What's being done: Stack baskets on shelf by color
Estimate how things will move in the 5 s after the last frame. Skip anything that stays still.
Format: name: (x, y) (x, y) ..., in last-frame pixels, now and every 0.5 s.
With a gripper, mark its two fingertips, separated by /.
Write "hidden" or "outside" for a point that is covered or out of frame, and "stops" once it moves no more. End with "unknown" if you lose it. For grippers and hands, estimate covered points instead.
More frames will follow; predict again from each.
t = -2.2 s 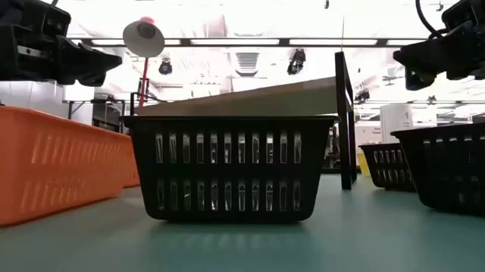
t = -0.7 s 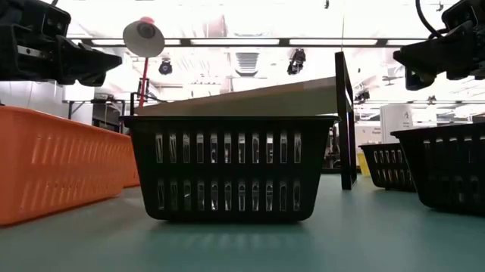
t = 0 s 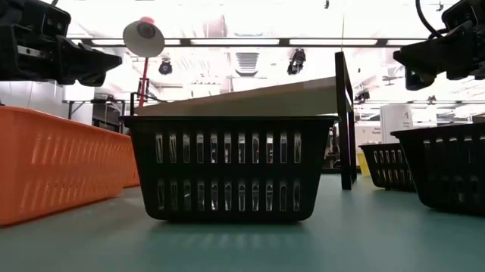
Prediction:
robot's left gripper: (117, 68)/(117, 68) (117, 68)/(117, 68) (116, 49)/(116, 49) (108, 1)/(108, 1) outside outside outside outside outside outside outside
robot's right gripper: (398, 69)/(393, 71) (398, 69)/(393, 71) (398, 68)/(393, 72) (393, 53)/(389, 59) (392, 30)/(388, 37) (387, 8)/(383, 14) (378, 4)/(373, 11) (419, 35)/(415, 42) outside outside outside

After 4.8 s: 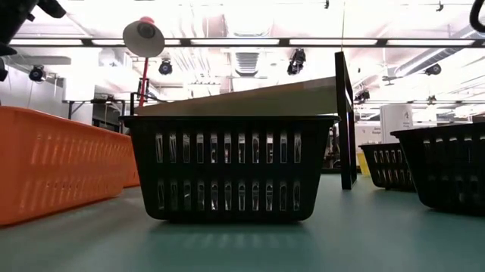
yellow plastic basket: hidden hidden hidden hidden hidden (457, 20) (374, 8) (322, 18) (277, 33) (258, 59) (254, 73)
robot's right gripper: outside outside outside outside outside outside outside outside (279, 11)/(279, 11) (266, 51)/(266, 51) (263, 61)/(263, 61)

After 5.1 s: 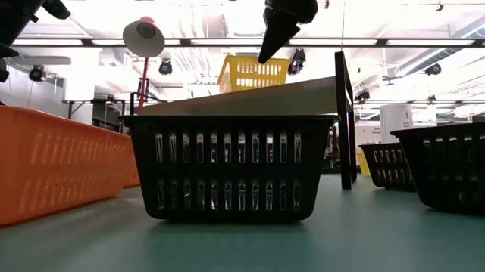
yellow plastic basket: (253, 76) (253, 76) (253, 76) (253, 76) (253, 76) (253, 76) (220, 79) (210, 80) (202, 83) (199, 84) (195, 85)
robot's right gripper: (263, 61)/(263, 61) (265, 51)/(265, 50) (278, 25)/(278, 26) (296, 49)/(296, 49) (300, 63)/(300, 63) (285, 73)/(285, 73) (256, 70)/(256, 70) (236, 81)/(236, 81) (227, 76)/(227, 76) (221, 71)/(221, 71) (226, 75)/(226, 75)

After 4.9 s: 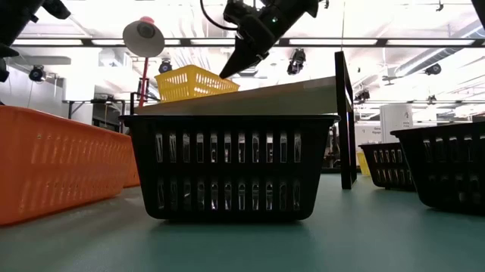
yellow plastic basket: (196, 85) (193, 86) (191, 86) (189, 88) (189, 88) (187, 88) (185, 89) stops
robot's right gripper: (225, 74)/(225, 74) (226, 80)/(226, 80) (220, 75)/(220, 75) (224, 80)/(224, 80) (221, 85)/(221, 85) (218, 79)/(218, 79) (214, 91)/(214, 91) (212, 90)/(212, 90) (232, 70)/(232, 70) (266, 46)/(266, 46) (316, 36)/(316, 36)

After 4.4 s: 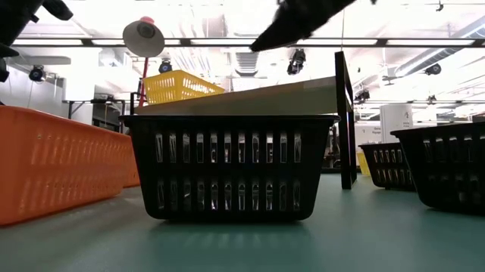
robot's left gripper: outside outside outside outside outside (126, 109)/(126, 109) (144, 125)/(144, 125) (123, 124)/(123, 124) (84, 129)/(75, 130) (75, 139)/(63, 141) (75, 153)/(63, 155)
robot's right gripper: (254, 47)/(254, 47) (308, 36)/(308, 36) (333, 20)/(333, 20) (338, 19)/(338, 19) (345, 20)/(345, 20) (347, 23)/(347, 23) (348, 28)/(348, 28) (348, 28)/(348, 28) (348, 28)/(348, 28) (349, 32)/(349, 32) (349, 32)/(349, 32)

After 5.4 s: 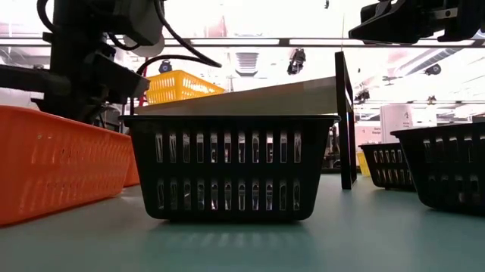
orange plastic basket: (97, 159) (102, 125) (171, 46) (229, 7) (251, 27) (249, 50) (244, 55) (244, 65) (247, 71) stops
robot's left gripper: (74, 153)/(73, 153) (95, 106)/(95, 106) (144, 4)/(144, 4) outside outside (245, 23)/(245, 22) (243, 30)/(243, 30) (241, 34)/(243, 32) (244, 33)/(250, 27) outside outside
robot's right gripper: (349, 32)/(349, 32) (349, 32)/(349, 32) (349, 32)/(349, 32) (352, 38)/(352, 38) (370, 32)/(370, 32) (371, 33)/(371, 33) (371, 33)/(371, 33) (371, 33)/(371, 33) (371, 33)/(371, 33) (364, 23)/(364, 23) (336, 24)/(336, 24)

